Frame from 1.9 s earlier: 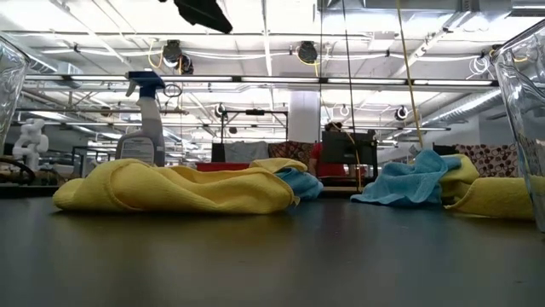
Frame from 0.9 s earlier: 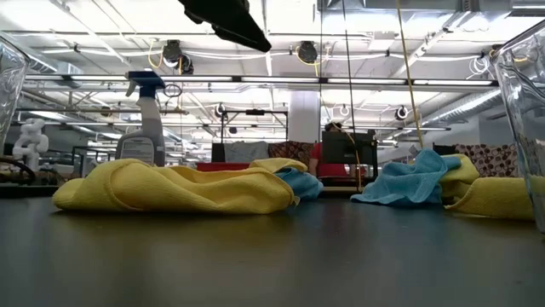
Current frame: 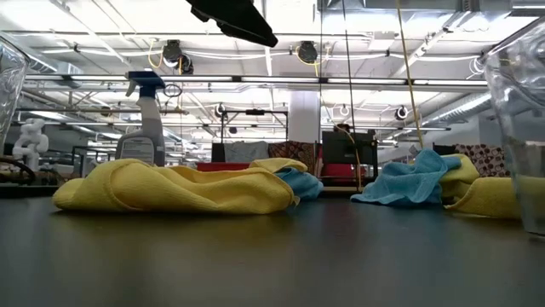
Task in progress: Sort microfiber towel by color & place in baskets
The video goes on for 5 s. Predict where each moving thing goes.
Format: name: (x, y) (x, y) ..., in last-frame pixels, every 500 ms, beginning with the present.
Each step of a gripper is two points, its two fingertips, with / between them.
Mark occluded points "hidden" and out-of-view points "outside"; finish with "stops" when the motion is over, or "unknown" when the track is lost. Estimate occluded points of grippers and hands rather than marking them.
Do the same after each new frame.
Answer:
clear plastic basket: (521, 122) (517, 124) (516, 128) (515, 133) (514, 138) (515, 138) (515, 138) (517, 139) (524, 140) stops
blue microfiber towel: hidden (542, 165) (540, 170) (537, 175) (534, 179) (535, 176) (535, 176) (536, 177) hidden hidden hidden
robot's left gripper: (279, 38)/(272, 27) (280, 38)/(275, 27) (281, 41)/(276, 31) (288, 75)/(282, 70) (288, 75)/(283, 71) (288, 76)/(282, 71) (285, 79)/(279, 75) (284, 79)/(278, 75) (281, 83)/(275, 79) (262, 99)/(253, 96) (190, 130)/(171, 126)

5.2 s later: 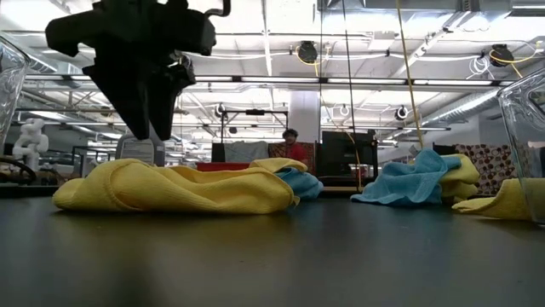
yellow microfiber towel: (175, 189) (175, 189) (176, 191) (170, 190) (200, 116) (122, 28) (38, 27) (6, 61) (3, 82) (3, 87) (3, 89)
robot's left gripper: (169, 134)/(148, 132) (164, 158)/(130, 161) (173, 188)/(145, 190) (153, 199)/(146, 199) (177, 115)/(174, 114) outside outside outside outside outside outside

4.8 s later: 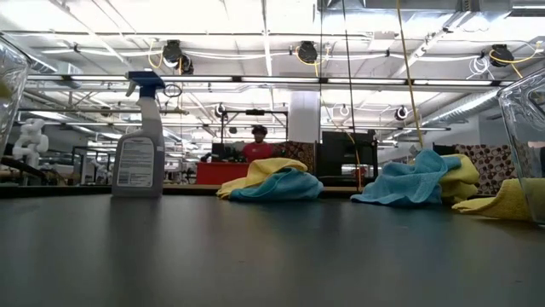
robot's left gripper: outside outside outside outside (232, 72)/(228, 83) (259, 108)/(259, 113) (284, 107)/(285, 104) (316, 113)/(320, 108) (341, 107)/(346, 100) (349, 90)/(355, 80) (352, 83)/(358, 71)
robot's right gripper: outside outside outside outside (384, 76)/(365, 71) (386, 140)/(370, 132) (381, 150)/(369, 144) (393, 157)/(381, 154) (403, 182)/(393, 179) (401, 197)/(392, 194) (398, 212)/(393, 210)

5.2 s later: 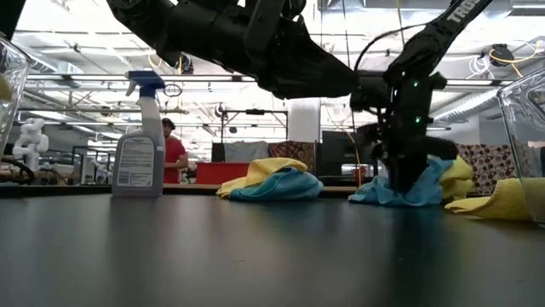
blue microfiber towel: (404, 185) (381, 153) (371, 101) (424, 65) (496, 37) (523, 31) hidden (531, 53) (536, 66) (539, 80) (540, 89)
yellow microfiber towel: (443, 179) (425, 184) (416, 188) stops
robot's left gripper: (352, 83)/(358, 71) (351, 83)/(358, 72) (350, 83)/(357, 73) (349, 85)/(357, 75) (346, 87)/(356, 78) (339, 96)/(352, 85) (333, 100)/(348, 90) stops
robot's right gripper: (395, 200)/(395, 200) (371, 125)/(371, 125) (369, 60)/(369, 60) (412, 17)/(412, 17) outside outside outside outside outside outside outside

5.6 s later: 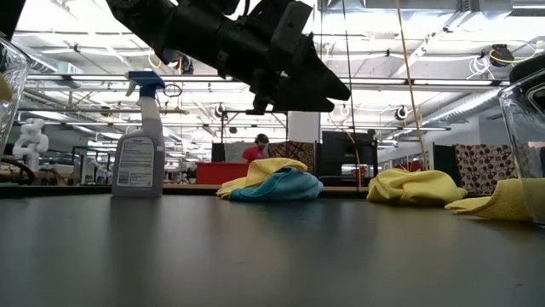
yellow microfiber towel: (262, 177) (262, 177) (262, 177) (262, 177) (262, 177) (262, 177) (262, 177) (263, 176) (259, 148) (261, 69) (187, 52)
robot's left gripper: (335, 100)/(350, 87) (334, 104)/(349, 91) (333, 105)/(347, 94) (304, 114)/(321, 114) (276, 137)/(293, 136) (259, 155)/(276, 152) (257, 162)/(271, 159) (274, 157)/(274, 157) (273, 87)/(273, 87) outside outside
robot's right gripper: outside outside outside outside (476, 5)/(448, 18) (460, 46)/(434, 51) (453, 30)/(427, 39) (452, 23)/(427, 36) (443, 25)/(423, 38) (424, 33)/(410, 44) (420, 33)/(406, 44)

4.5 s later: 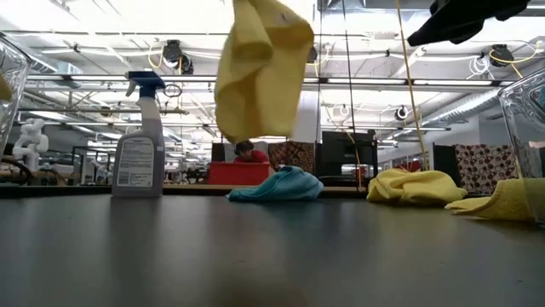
yellow microfiber towel: (3, 89) (3, 89) (3, 89) (3, 90) (3, 94) (3, 102) (3, 114) (4, 129) (6, 145) stops
yellow microfiber towel: (261, 69) (187, 52) (95, 43) (36, 21) (12, 43) (11, 51) (14, 62) (14, 77) (14, 92) stops
clear plastic basket: (11, 91) (11, 91) (11, 91) (11, 91) (11, 91) (12, 92) (13, 97) (15, 104) (17, 111) stops
robot's right gripper: (424, 33)/(410, 44) (420, 33)/(406, 44) (418, 34)/(405, 45) (413, 37)/(402, 48) (398, 48)/(392, 57) (397, 48)/(392, 58) (399, 50)/(392, 61) (399, 72)/(390, 79) (410, 86)/(396, 92) (404, 74)/(389, 81) (397, 61)/(383, 68)

